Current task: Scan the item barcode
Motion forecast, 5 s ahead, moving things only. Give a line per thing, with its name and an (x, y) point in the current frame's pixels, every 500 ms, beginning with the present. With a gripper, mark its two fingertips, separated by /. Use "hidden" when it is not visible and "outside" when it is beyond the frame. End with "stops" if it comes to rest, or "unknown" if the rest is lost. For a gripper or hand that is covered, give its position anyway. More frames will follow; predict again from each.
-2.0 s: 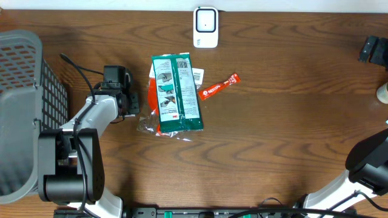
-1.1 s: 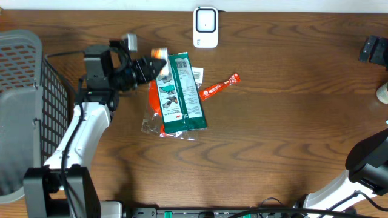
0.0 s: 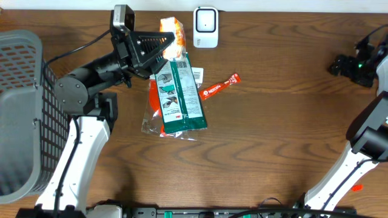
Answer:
orange and white tissue pack: (173, 38) (177, 44) (182, 51) (187, 54) (195, 54) (202, 54) (201, 53) stops
robot's left gripper: (177, 41)/(173, 36) (182, 53)/(179, 49) (186, 61)/(186, 58) (196, 54)/(197, 50) (204, 55)/(204, 51) (205, 56)/(205, 51) (203, 55)/(204, 50) stops
robot's right gripper: (329, 70)/(352, 79) (318, 68)/(341, 75) (315, 68)/(338, 75) (306, 68)/(326, 77) (299, 42)/(295, 54) (253, 26)/(249, 23) (221, 25)/(217, 26) (220, 24)/(214, 22) (209, 31)/(203, 28) (208, 36)/(203, 34) (208, 36)/(203, 34)

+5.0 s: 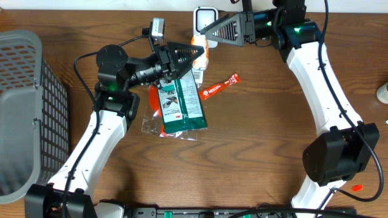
orange and white tissue pack: (199, 52) (199, 52) (199, 52) (201, 51) (204, 49) (210, 43) (220, 56) (242, 81) (250, 93) (251, 100) (244, 101)
robot's left gripper: (202, 54)/(202, 49) (202, 54)/(202, 49) (202, 54)/(202, 49) (202, 54)/(202, 49) (201, 55)/(203, 47) (206, 59)/(208, 49) (207, 60)/(208, 48) (207, 60)/(208, 48) (205, 70)/(209, 57) (199, 105)/(209, 92) (223, 123)/(231, 116)
robot's right gripper: (208, 36)/(203, 34) (204, 41)/(199, 41) (203, 42)/(199, 41) (202, 41)/(200, 40) (205, 38)/(203, 37) (213, 31)/(212, 31) (222, 46)/(226, 49) (245, 71)/(251, 73) (258, 95)/(265, 96) (251, 90)/(259, 91) (240, 89)/(247, 91)

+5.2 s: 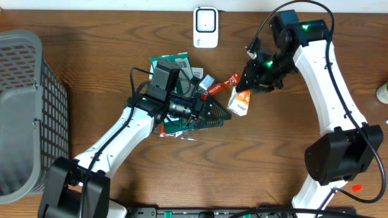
orange and white tissue pack: (239, 101) (239, 108) (238, 107) (240, 105) (240, 104) (241, 105) (238, 105) (238, 105) (239, 104) stops
robot's left gripper: (224, 123)/(231, 117) (225, 119)/(231, 116) (224, 115)/(231, 112) (231, 106)/(237, 104) (237, 114)/(244, 112) (231, 113)/(239, 109) (231, 112)/(239, 108) (231, 111)/(238, 104) (231, 112)/(238, 103) (232, 109)/(239, 100) (234, 108)/(241, 99)
robot's right gripper: (238, 90)/(244, 91) (237, 97)/(243, 98) (234, 95)/(240, 96) (233, 93)/(239, 94) (233, 93)/(239, 94) (233, 93)/(239, 94) (232, 93)/(238, 94) (231, 94)/(237, 95) (232, 93)/(238, 93) stops

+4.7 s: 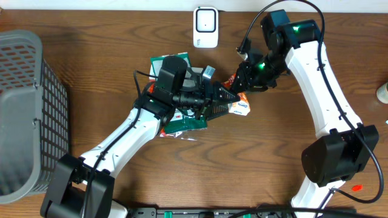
orange and white tissue pack: (239, 102) (239, 102) (240, 101) (241, 97) (236, 74) (230, 51) (232, 48) (221, 31) (203, 11) (214, 26) (228, 46)
robot's left gripper: (234, 109)/(240, 99) (234, 108)/(241, 100) (236, 106)/(238, 103) (239, 100)/(240, 99) (232, 85)/(233, 83) (219, 50)/(219, 48) (224, 54)/(223, 51) (217, 33)/(215, 30) (181, 10)/(177, 9) (211, 35)/(210, 32) (219, 51)/(219, 49)
robot's right gripper: (232, 91)/(238, 92) (232, 91)/(238, 91) (232, 90)/(238, 90) (229, 87)/(245, 87) (263, 70)/(282, 74) (295, 86)/(312, 92) (291, 102)/(306, 106) (290, 103)/(305, 107) (290, 103)/(305, 107) (290, 103)/(306, 107) (251, 95)/(255, 106)

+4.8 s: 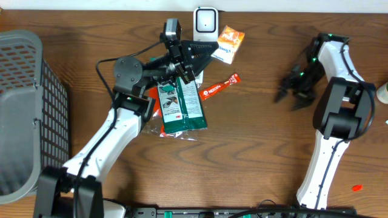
orange and white tissue pack: (228, 45) (228, 48) (228, 51) (229, 53) (229, 53) (229, 53) (229, 53) (228, 53) (226, 51) (227, 53) (228, 56)
robot's left gripper: (218, 48)/(217, 45) (219, 53)/(219, 51) (219, 54)/(219, 52) (219, 54)/(219, 52) (219, 54)/(219, 52) (219, 54)/(219, 52) (219, 54)/(219, 52) (218, 53)/(218, 51) (217, 52)/(217, 50) (217, 52)/(217, 50) (218, 56)/(218, 54)
robot's right gripper: (272, 104)/(286, 111) (252, 70)/(253, 81) (230, 46)/(233, 50) (237, 33)/(238, 40) (247, 28)/(244, 40) (252, 28)/(249, 37) (235, 38)/(235, 44) (235, 40)/(235, 42) (251, 36)/(269, 34) (266, 30)/(293, 22) (312, 45)/(355, 36)

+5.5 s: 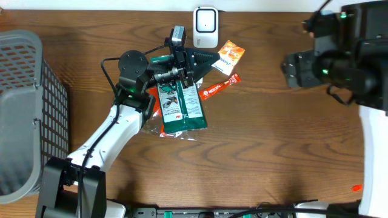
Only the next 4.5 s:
orange and white tissue pack: (229, 58) (222, 54) (221, 54) (221, 53) (221, 53) (220, 49) (219, 48) (219, 49) (220, 51) (221, 52)
robot's left gripper: (218, 58)/(218, 56) (212, 55)/(212, 53) (212, 55)/(212, 53) (212, 55)/(212, 53) (212, 54)/(212, 52) (210, 50)/(210, 49) (210, 49)/(210, 47) (210, 50)/(210, 48) (211, 53)/(211, 51) (211, 53)/(211, 51)
robot's right gripper: (280, 64)/(313, 56) (243, 59)/(271, 48) (246, 79)/(271, 59) (253, 54)/(281, 28) (250, 68)/(266, 35) (250, 62)/(264, 28) (266, 30)/(302, 22) (265, 27)/(283, 36) (260, 34)/(277, 46) (237, 30)/(244, 44)

